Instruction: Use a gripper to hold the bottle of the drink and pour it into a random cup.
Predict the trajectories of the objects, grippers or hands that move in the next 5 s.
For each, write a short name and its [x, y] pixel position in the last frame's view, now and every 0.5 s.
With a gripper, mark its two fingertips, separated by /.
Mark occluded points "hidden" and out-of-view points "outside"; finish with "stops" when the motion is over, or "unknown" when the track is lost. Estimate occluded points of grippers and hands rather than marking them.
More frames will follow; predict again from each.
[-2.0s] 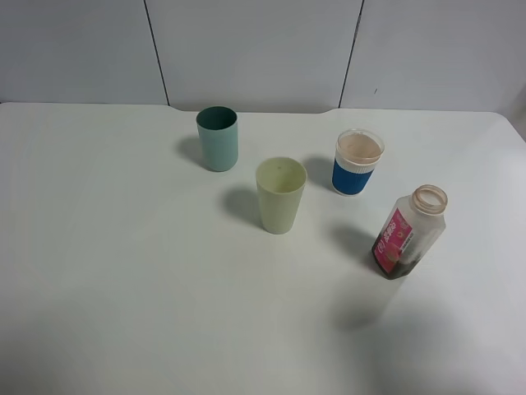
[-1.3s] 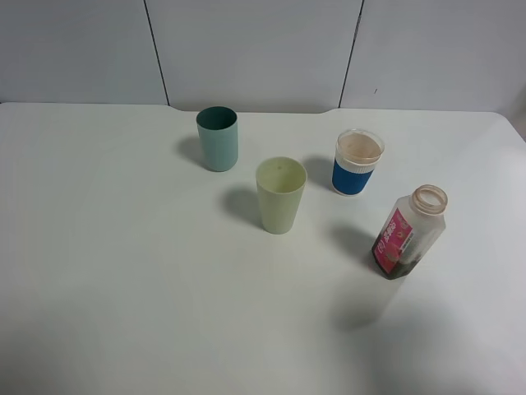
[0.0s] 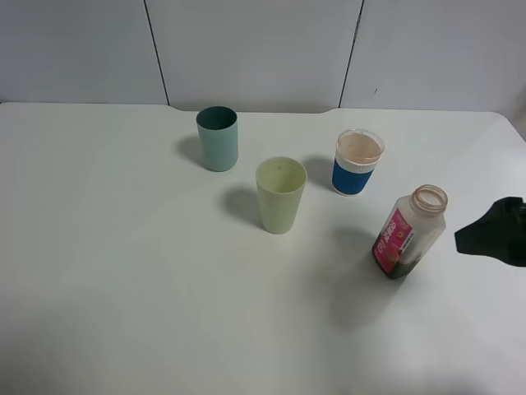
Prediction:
clear drink bottle with pink label: [408, 234] [408, 234] [408, 234] [408, 233] [408, 231] [410, 229] [409, 230] [408, 229] [408, 222] [409, 221] [412, 219]
black robot gripper: [456, 241]/[496, 204] [414, 254]/[443, 223] [395, 272]/[421, 249] [398, 276]/[420, 260] [393, 260]/[419, 247] [393, 238]/[427, 225] [381, 248]/[414, 232] [373, 248]/[408, 231] [381, 243]/[407, 229] stops

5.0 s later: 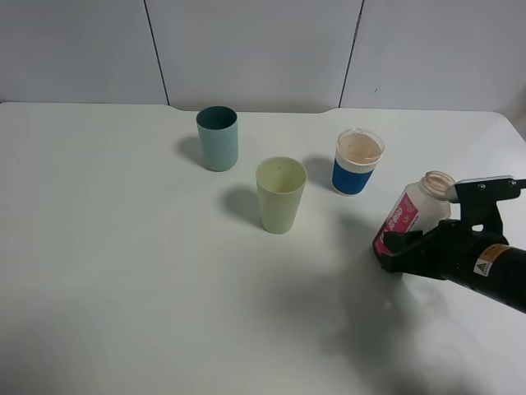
clear drink bottle with pink label: [413, 219] [421, 193] [413, 149] [403, 119] [398, 97] [391, 80] [376, 86] [361, 91] [355, 96] [352, 106] [349, 111]
black robot gripper: [383, 240]/[408, 226] [389, 213]/[415, 200] [381, 172]/[407, 159] [376, 142]/[400, 129] [378, 119]/[398, 111] [377, 102]/[394, 96] [363, 109]/[382, 99] [350, 115]/[371, 102] [350, 116]/[370, 104] [354, 118]/[370, 108] [355, 119]/[370, 110]

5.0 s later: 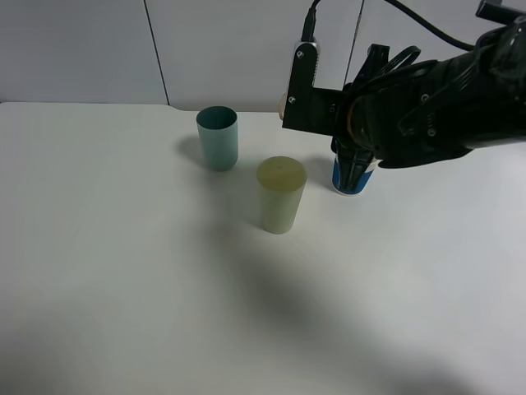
clear drink bottle with pink label: [348, 111] [352, 109] [349, 109] [341, 109] [339, 108] [339, 106] [339, 104] [339, 104] [339, 102] [344, 98] [344, 96]
black robot gripper: [354, 119]/[370, 110] [359, 115]/[373, 107] [358, 114]/[372, 106] [351, 112]/[365, 105] [350, 109]/[363, 103] [350, 106]/[364, 100] [350, 104]/[364, 98] [350, 103]/[364, 97] [351, 101]/[365, 95] [355, 96]/[368, 91] [355, 95]/[368, 90]

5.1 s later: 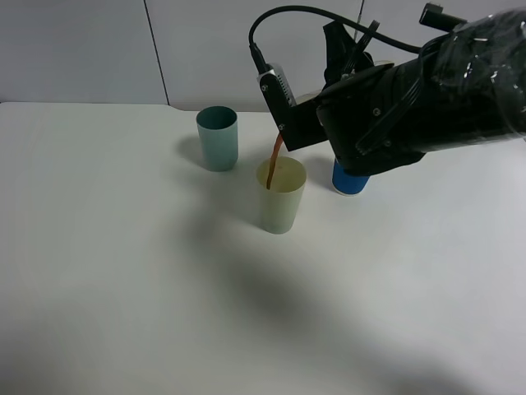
clear drink bottle with pink label: [344, 96] [344, 95] [344, 94] [343, 93] [340, 91] [336, 88] [329, 87] [330, 88] [337, 96] [340, 96] [339, 85]
black robot gripper: [355, 95]/[368, 90] [355, 94]/[368, 89] [356, 92]/[368, 87] [355, 90]/[367, 85] [352, 87]/[364, 82] [347, 84]/[360, 79] [340, 82]/[353, 77] [341, 83]/[354, 78] [348, 95]/[361, 90] [344, 104]/[361, 94] [331, 104]/[354, 88]

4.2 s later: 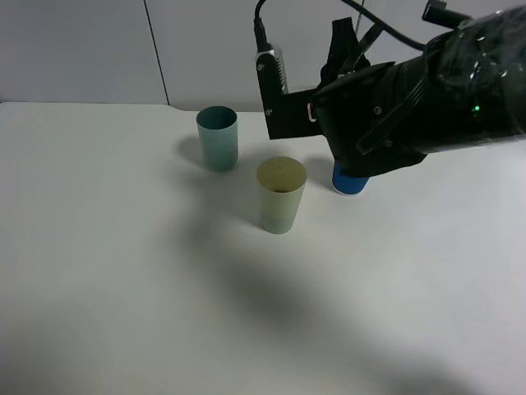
clear drink bottle with pink label: [341, 102] [340, 91] [339, 81] [338, 70] [332, 126] [336, 144] [346, 144] [375, 144] [381, 160] [368, 175] [358, 179]
black robot gripper: [352, 104]/[366, 97] [339, 104]/[358, 92] [325, 104]/[351, 86] [312, 104]/[344, 81] [305, 156]/[340, 135] [308, 174]/[343, 155] [318, 175]/[353, 156] [347, 173]/[381, 154] [355, 186]/[386, 167] [346, 200]/[375, 183] [336, 202]/[365, 188]

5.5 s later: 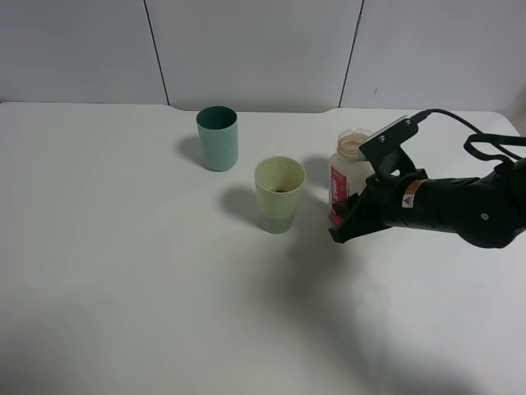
clear drink bottle with pink label: [352, 184] [350, 185] [350, 186] [351, 189] [352, 192] [353, 194] stops
black robot gripper: [334, 207]/[362, 193] [332, 206]/[360, 192] [330, 205]/[359, 193] [329, 208]/[360, 196] [327, 210]/[361, 199] [324, 211]/[365, 198] [324, 204]/[373, 186] [347, 159]/[403, 136] [407, 96]/[466, 73] outside outside

